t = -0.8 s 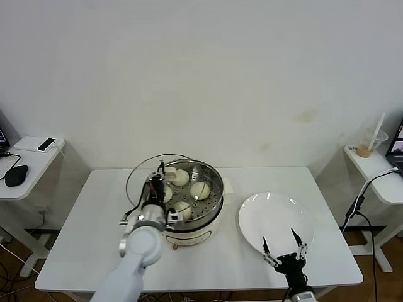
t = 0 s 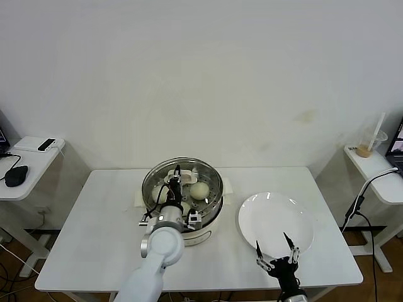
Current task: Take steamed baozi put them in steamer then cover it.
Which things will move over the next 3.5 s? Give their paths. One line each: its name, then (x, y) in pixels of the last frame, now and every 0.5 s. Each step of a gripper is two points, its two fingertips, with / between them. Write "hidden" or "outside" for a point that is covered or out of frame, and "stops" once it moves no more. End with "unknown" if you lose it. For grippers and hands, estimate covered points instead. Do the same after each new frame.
robot's left gripper: (180, 167)/(180, 168) (182, 169)/(182, 170) (182, 170)/(182, 171) (181, 166)/(182, 175) (176, 166)/(180, 184) (153, 180)/(172, 198) (108, 209)/(140, 215) (92, 246)/(122, 243)
robot's right gripper: (285, 233)/(259, 240) (282, 233)/(257, 241) (281, 234)/(255, 242) (279, 235)/(254, 242) (279, 237)/(253, 245) (277, 237)/(252, 246) (283, 240)/(256, 248) (283, 244)/(257, 252)

